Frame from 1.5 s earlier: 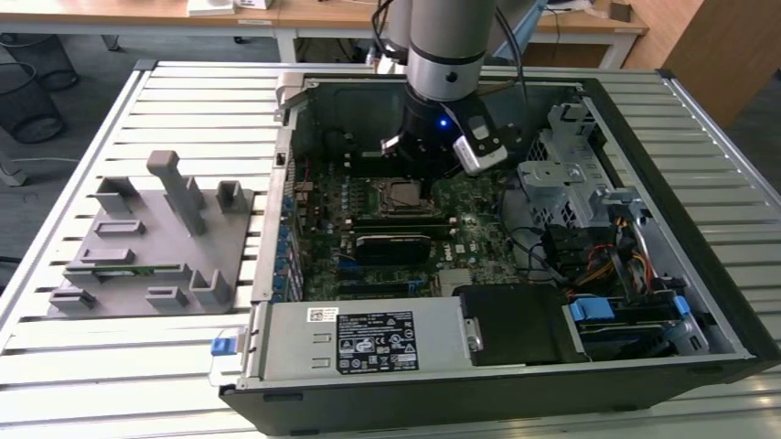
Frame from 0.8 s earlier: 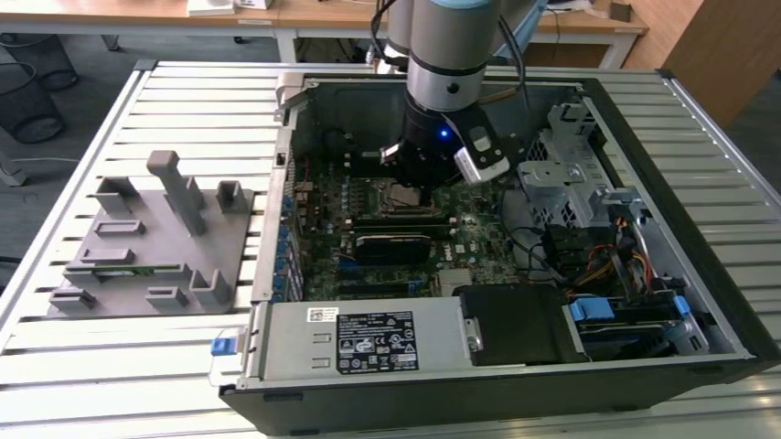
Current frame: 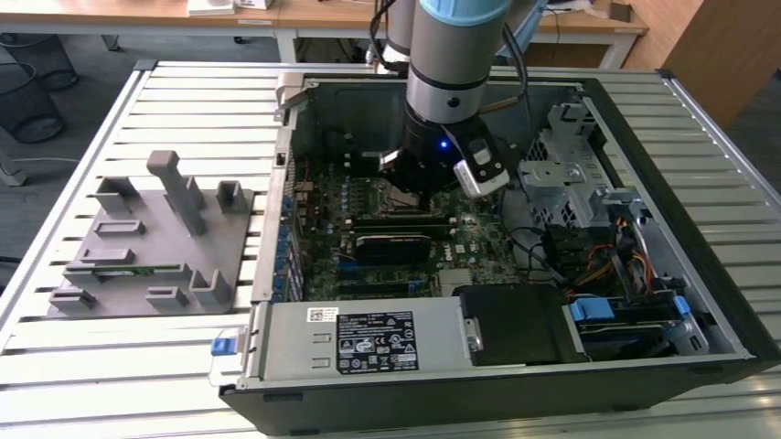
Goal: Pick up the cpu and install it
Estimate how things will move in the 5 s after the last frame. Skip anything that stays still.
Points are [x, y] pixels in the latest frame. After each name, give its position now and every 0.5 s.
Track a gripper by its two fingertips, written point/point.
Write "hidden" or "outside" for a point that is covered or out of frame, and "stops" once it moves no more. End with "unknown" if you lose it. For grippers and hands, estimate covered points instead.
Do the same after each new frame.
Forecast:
metal CPU socket lever: [426, 207] [423, 208] [419, 208] [417, 209] [416, 210] [414, 210] [413, 211] stops
gripper: [421, 213]/[420, 213] [416, 216]/[416, 216] [409, 216]/[409, 216] [405, 217]/[404, 217] [399, 218]/[399, 218] [397, 219]/[397, 219] [397, 220]/[397, 220] [395, 221]/[395, 221] [391, 223]/[391, 223] stops

